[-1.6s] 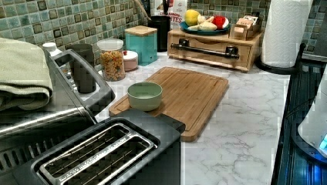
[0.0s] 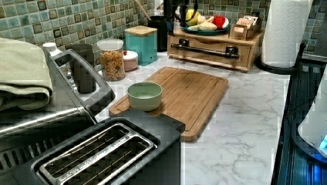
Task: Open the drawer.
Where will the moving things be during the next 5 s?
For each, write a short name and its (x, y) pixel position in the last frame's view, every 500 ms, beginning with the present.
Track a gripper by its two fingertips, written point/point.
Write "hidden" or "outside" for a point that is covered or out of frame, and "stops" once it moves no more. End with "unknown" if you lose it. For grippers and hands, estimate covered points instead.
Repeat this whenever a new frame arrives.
wooden drawer with black handle: (215, 45) (215, 45) (215, 45) (215, 45) (215, 45) (215, 45) (215, 45) (215, 45) (214, 46) (211, 48) (204, 54)
black robot gripper: (172, 30)/(181, 21) (183, 33)/(192, 24) (191, 37)/(200, 28) (195, 44)/(203, 33) (195, 51)/(203, 40) (194, 56)/(203, 45) (195, 63)/(204, 52) (195, 69)/(204, 58) (191, 70)/(201, 59) (185, 73)/(197, 61) (176, 81)/(189, 69)

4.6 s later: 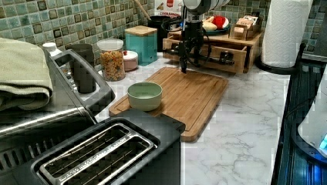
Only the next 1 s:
wooden drawer with black handle: (211, 49) (203, 55) (199, 58)
black robot gripper: (184, 73)/(196, 62) (174, 83)/(187, 71) (168, 87)/(182, 76)

